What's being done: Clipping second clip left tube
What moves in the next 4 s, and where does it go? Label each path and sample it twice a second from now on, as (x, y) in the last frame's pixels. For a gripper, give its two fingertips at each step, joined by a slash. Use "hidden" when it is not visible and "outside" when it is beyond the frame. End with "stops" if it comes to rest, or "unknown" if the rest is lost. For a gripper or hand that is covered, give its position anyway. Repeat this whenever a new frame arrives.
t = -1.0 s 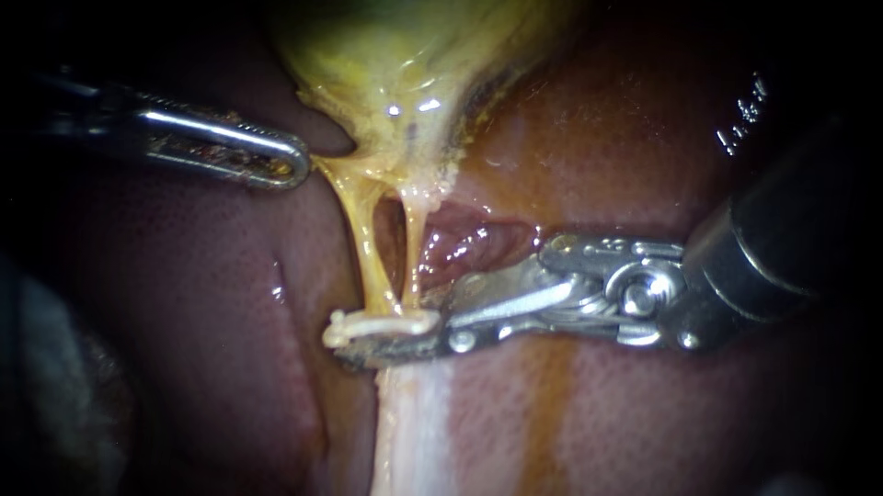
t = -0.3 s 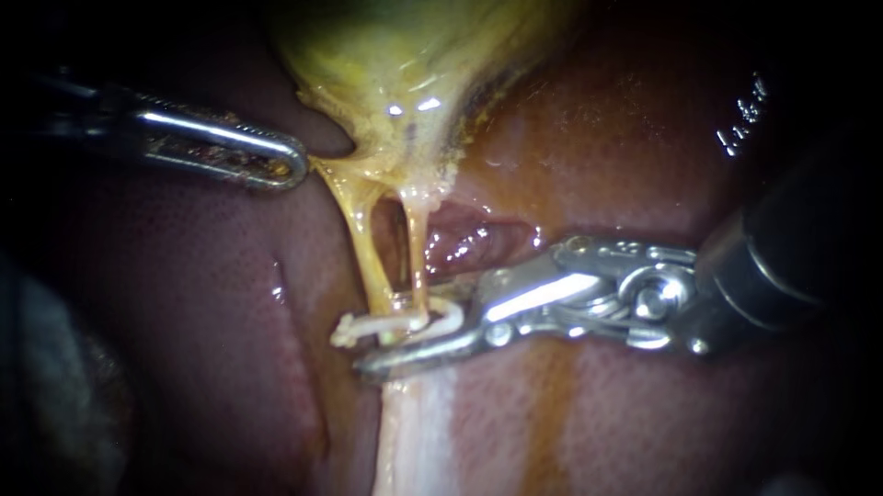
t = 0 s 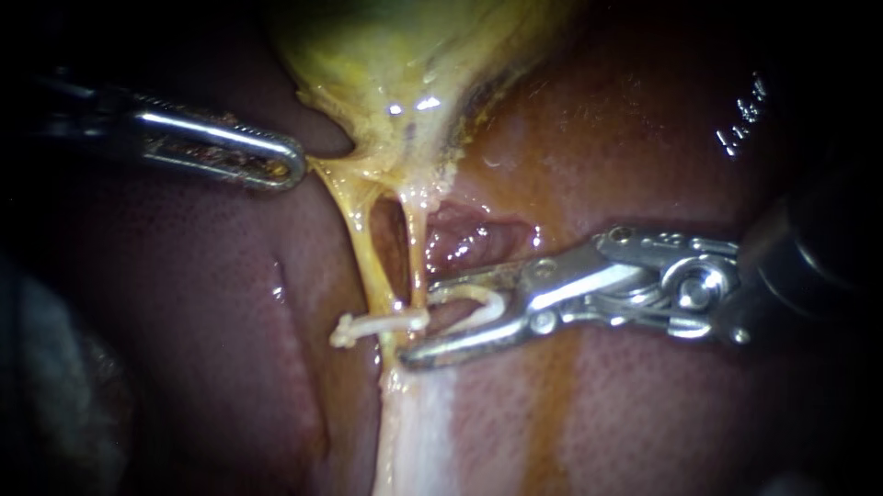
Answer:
white surgical clip: (462, 314) (490, 289) (455, 296) (448, 290) (428, 291) (392, 304) (372, 316) (361, 328) (350, 341)
right gripper: (399, 358)/(428, 292) (429, 335)/(440, 263) (390, 342)/(404, 271) (384, 333)/(399, 266) (366, 334)/(383, 268) (330, 348)/(350, 279) (312, 356)/(329, 296) (304, 358)/(317, 315) (297, 360)/(305, 335)

